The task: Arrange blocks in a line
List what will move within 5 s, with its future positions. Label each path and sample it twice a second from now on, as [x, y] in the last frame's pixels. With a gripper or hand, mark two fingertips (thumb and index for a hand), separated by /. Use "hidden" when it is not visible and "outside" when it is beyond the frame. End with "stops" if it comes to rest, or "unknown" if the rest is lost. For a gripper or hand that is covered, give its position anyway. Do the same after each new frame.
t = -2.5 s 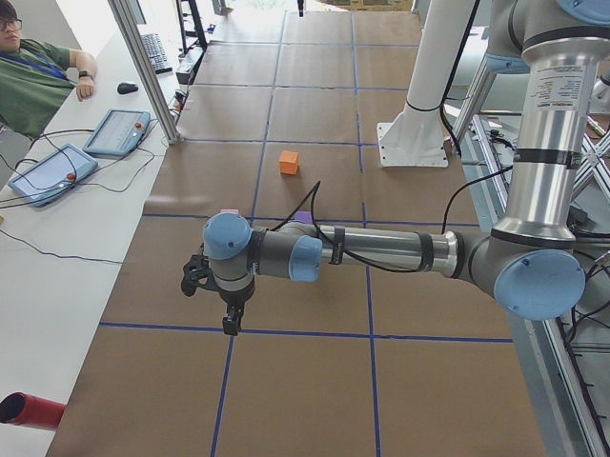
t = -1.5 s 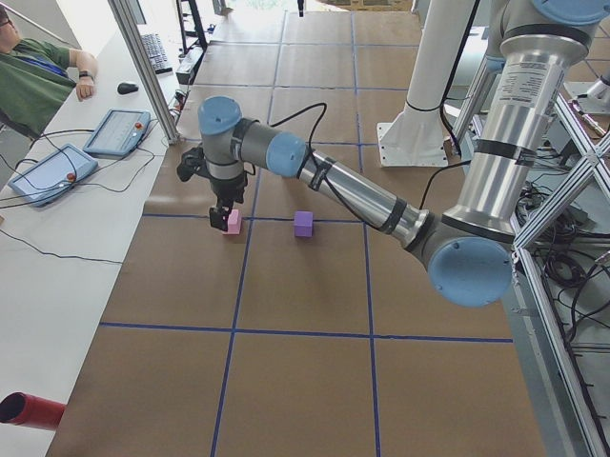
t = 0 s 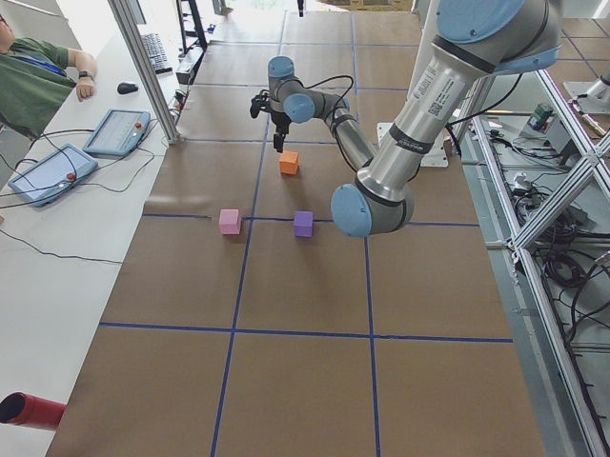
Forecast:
orange cube: [289, 163] [289, 163] [289, 163] [289, 163] [289, 163] [286, 158] [283, 153] [279, 157] [275, 182] [271, 204] [270, 211]
hand on the left: outside outside outside outside outside outside outside [100, 59]/[106, 66] [89, 63]/[96, 71] [81, 67]/[87, 76] [80, 72]/[86, 81]
hand on the right: [77, 92]/[80, 101] [77, 92]/[80, 101] [77, 92]/[80, 101] [77, 92]/[80, 101] [77, 92]/[80, 101] [76, 86]/[78, 94] [74, 77]/[75, 84] [72, 74]/[72, 80] [69, 83]/[69, 90] [65, 91]/[67, 99] [64, 95]/[64, 104]
robot's left gripper: [279, 152]/[285, 135] [280, 158]/[284, 142] [282, 164]/[287, 148] [286, 166]/[290, 150] [288, 170]/[292, 155] [287, 169]/[291, 158] [281, 156]/[284, 147] [272, 172]/[275, 162] [269, 198]/[272, 187] [271, 214]/[273, 203] [270, 220]/[273, 209]

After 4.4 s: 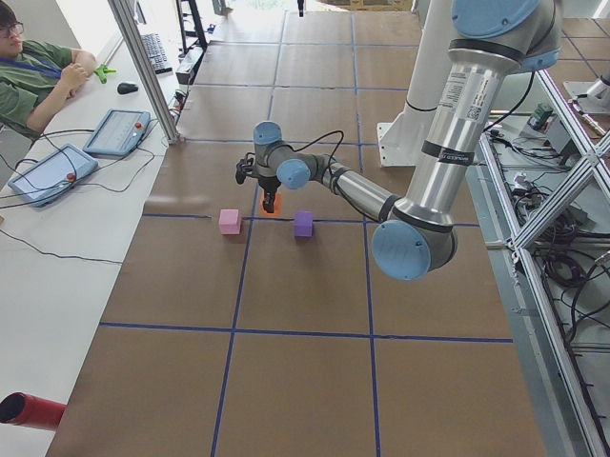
orange cube: [272, 203] [270, 210] [269, 217] [268, 220] [267, 223] [266, 225] [266, 225] [266, 225] hidden hidden hidden
robot's left gripper: [271, 212]/[273, 201] [271, 220]/[273, 208] [270, 224]/[272, 213] [268, 227]/[270, 216] [265, 231]/[269, 216] [258, 227]/[263, 207] [239, 204]/[247, 184] [220, 224]/[231, 202] [220, 292]/[234, 264] [254, 332]/[263, 299] [254, 343]/[263, 309]

